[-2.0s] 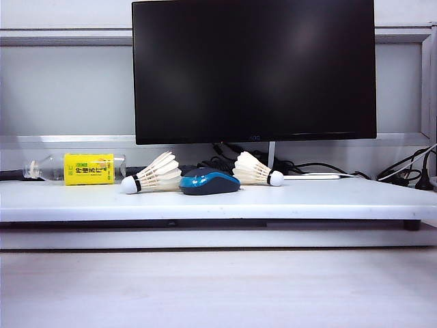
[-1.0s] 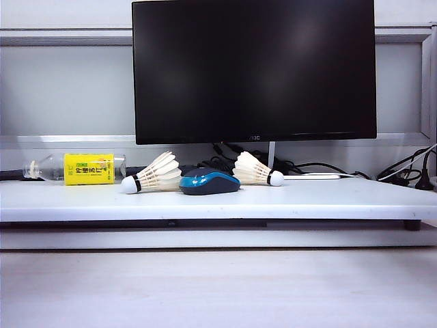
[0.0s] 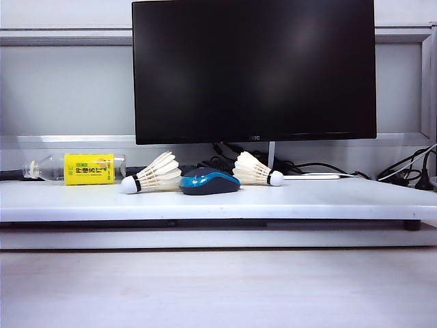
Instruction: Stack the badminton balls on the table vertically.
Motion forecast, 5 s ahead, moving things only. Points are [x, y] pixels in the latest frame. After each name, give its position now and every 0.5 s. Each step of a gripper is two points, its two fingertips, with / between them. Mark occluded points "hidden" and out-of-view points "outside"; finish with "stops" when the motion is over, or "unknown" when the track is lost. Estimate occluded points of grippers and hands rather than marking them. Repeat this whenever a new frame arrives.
robot's left gripper: outside outside outside outside outside outside outside [37, 26]/outside [73, 98]/[101, 89] [81, 111]/[106, 96] [74, 120]/[97, 106]
robot's right gripper: outside [397, 23]/[418, 40] [371, 44]/[391, 58] [370, 45]/[389, 59] [369, 48]/[388, 62] [346, 83]/[364, 98] [309, 91]/[325, 105] [315, 94]/[331, 101] [300, 109]/[313, 115] [282, 145]/[292, 147] [273, 160]/[282, 158]

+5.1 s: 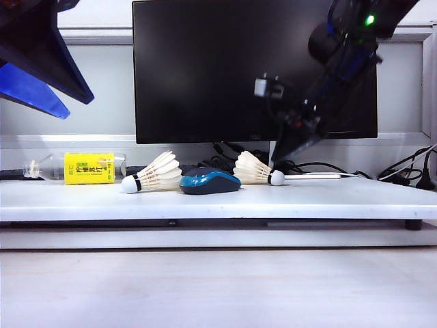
white feather shuttlecock: [255, 171] [255, 171] [255, 170] [255, 170] [256, 170] [264, 171] [283, 136] [299, 140] [302, 153] [293, 166] [272, 168]
robot's left gripper: [74, 120]/[97, 106] [74, 121]/[96, 107] [72, 122]/[94, 109] [71, 123]/[93, 110] [62, 129]/[85, 118] [62, 129]/[85, 119] [62, 130]/[85, 119] [62, 130]/[85, 119] [61, 131]/[84, 120] stops
robot's right gripper: [269, 160]/[278, 158] [266, 172]/[273, 170] [267, 174]/[274, 172] [268, 182]/[275, 179] [264, 184]/[272, 181] [271, 186]/[277, 184] [301, 142]/[307, 143] [318, 136]/[328, 139] [309, 145]/[323, 150] [306, 167]/[320, 172] [268, 160]/[282, 167]

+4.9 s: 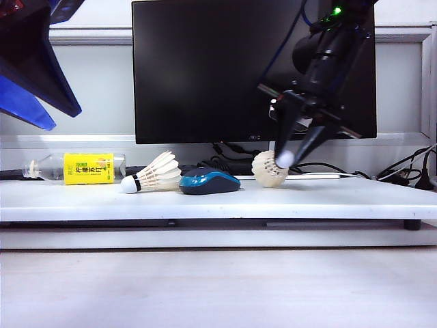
white feather shuttlecock: [272, 168] [273, 166] [268, 168] [267, 168] [267, 168] [267, 168] [267, 168] [260, 169] stops
robot's left gripper: [60, 132]/[83, 120] [59, 132]/[83, 120] [54, 138]/[78, 125] [55, 137]/[78, 125] [55, 137]/[78, 125] [50, 142]/[73, 129] [49, 142]/[72, 130] [48, 143]/[72, 130] [47, 144]/[70, 131] [46, 145]/[69, 132] [44, 147]/[67, 134]
robot's right gripper: [272, 162]/[286, 169] [260, 164]/[277, 169] [252, 144]/[266, 142] [305, 164]/[304, 156] [293, 163]/[290, 155] [260, 162]/[265, 155] [267, 167]/[283, 164] [251, 171]/[271, 173] [259, 184]/[274, 186] [253, 183]/[267, 187] [236, 180]/[255, 189]

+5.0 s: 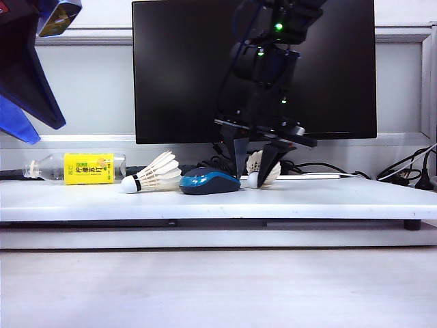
robot's right gripper: [235, 180]/[255, 189] [239, 174]/[266, 177] [291, 180]/[300, 173] [268, 174]/[263, 165] [259, 170]/[243, 159] [254, 167]/[237, 155] [266, 171]/[247, 161] [264, 178]/[241, 168] [258, 182]/[236, 173] [253, 189]/[237, 181] [235, 182]/[227, 175]

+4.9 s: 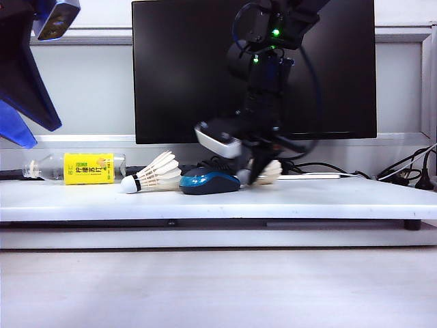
white feather shuttlecock: [262, 169] [237, 156] [228, 137] [271, 86] [307, 2] [333, 19] [337, 65] [322, 121] [310, 152] [306, 156] [304, 163]
robot's left gripper: [40, 152]/[62, 137] [41, 151]/[64, 135] [44, 149]/[66, 134] [43, 149]/[65, 134] [43, 150]/[65, 135] [49, 148]/[69, 127] [49, 148]/[69, 127] [49, 148]/[69, 127] [50, 152]/[71, 133] [61, 143]/[83, 125] [88, 113]/[115, 91]
robot's right gripper: [247, 187]/[237, 181] [209, 155]/[212, 148] [205, 125]/[215, 123] [249, 71]/[259, 72] outside outside [329, 22]/[343, 26] [307, 92]/[320, 94] [299, 128]/[311, 129] [293, 134]/[304, 135] [292, 137]/[304, 138]

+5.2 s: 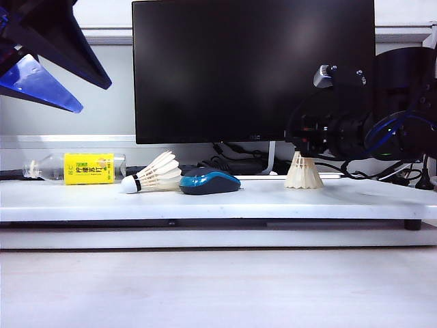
robot's left gripper: [88, 113]/[115, 91] [89, 106]/[117, 88] [126, 115]/[147, 117] [129, 148]/[149, 162] [130, 167]/[149, 181] [121, 159]/[137, 167] [131, 164]/[146, 170] [139, 180]/[154, 187] [137, 185]/[149, 191] [138, 192]/[146, 197] [138, 192]/[146, 195]
robot's right gripper: [291, 141]/[305, 142] [292, 122]/[307, 123] [258, 54]/[270, 60] [257, 11]/[268, 30] outside outside/[287, 24] [277, 9]/[287, 36] [277, 9]/[287, 36] [277, 10]/[286, 36] [278, 13]/[287, 39] [279, 18]/[288, 44]

